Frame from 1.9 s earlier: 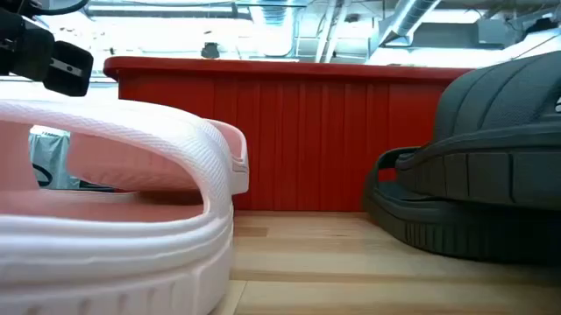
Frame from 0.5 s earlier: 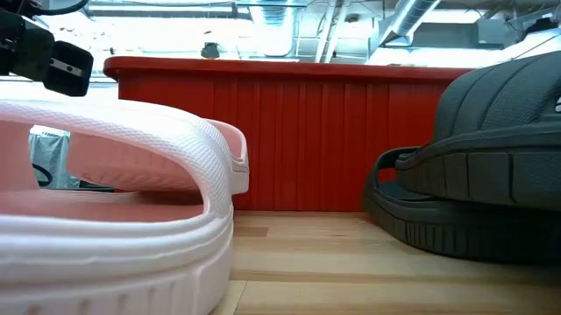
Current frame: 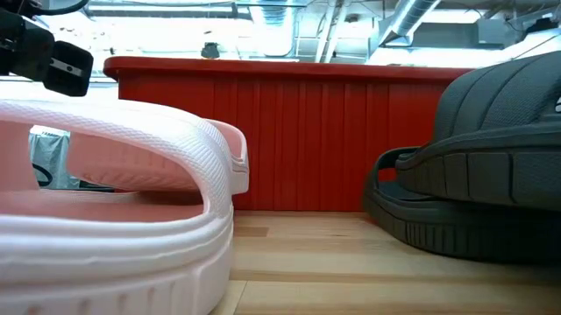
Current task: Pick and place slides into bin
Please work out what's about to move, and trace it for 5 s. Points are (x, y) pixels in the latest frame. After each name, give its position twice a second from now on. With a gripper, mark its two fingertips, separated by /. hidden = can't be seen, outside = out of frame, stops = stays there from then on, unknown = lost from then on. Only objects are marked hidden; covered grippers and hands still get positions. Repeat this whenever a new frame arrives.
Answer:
black robot gripper: (82, 82)/(88, 77) (82, 82)/(88, 77) (84, 84)/(90, 79) outside outside outside outside (131, 7)/(138, 5) (160, 38)/(166, 35) (186, 71)/(194, 68) (178, 84)/(189, 81)

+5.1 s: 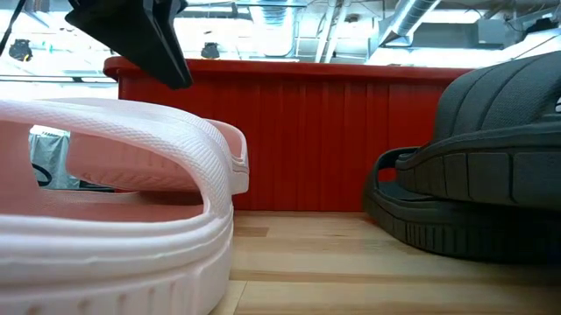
pink slide sandal: (107, 214) (107, 214) (107, 214) (107, 214) (107, 214) (107, 214) (107, 214) (106, 196) (104, 151) (105, 146) (108, 207)
black robot gripper: (176, 87)/(188, 84) (169, 104)/(183, 101) (175, 109)/(188, 105) (180, 112)/(193, 108) (176, 110)/(190, 106) (174, 110)/(188, 106) (176, 110)/(189, 106) (175, 118)/(193, 112) (165, 141)/(196, 130) (158, 151)/(196, 139) (153, 155)/(195, 142)

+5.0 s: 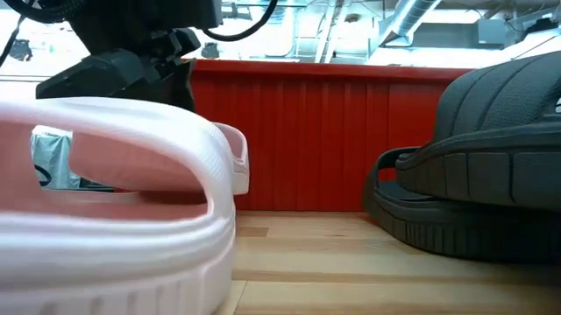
pink slide sandal: (160, 149) (155, 146) (147, 143) (154, 103) (170, 64) (190, 26) hidden hidden (275, 14) (271, 38) hidden
pink slide sandal: (109, 214) (109, 209) (100, 201) (103, 199) stops
black robot gripper: (153, 156)/(195, 142) (159, 157)/(192, 147) (168, 151)/(187, 145) (189, 105)/(203, 101) outside outside outside outside outside outside (252, 77)/(262, 74)

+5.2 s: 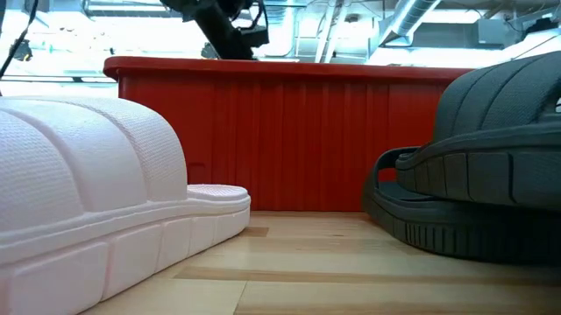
black robot gripper: (250, 89)/(260, 87) (245, 116)/(256, 113) (254, 134)/(265, 131) (252, 143)/(263, 140) (247, 147)/(258, 145) (244, 148)/(259, 145) (240, 149)/(263, 145) (238, 149)/(266, 145) (239, 147)/(267, 144) (243, 137)/(271, 133) (247, 110)/(274, 106)

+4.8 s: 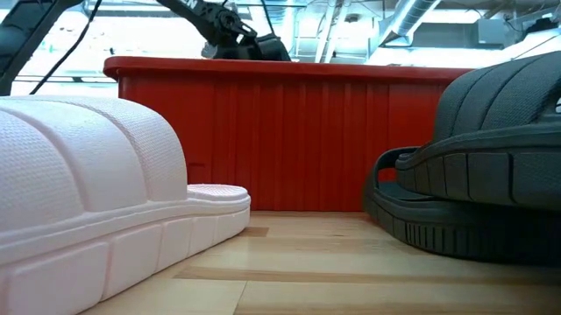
black robot gripper: (246, 124)/(274, 121) (248, 88)/(273, 85) outside outside outside outside outside outside outside outside outside

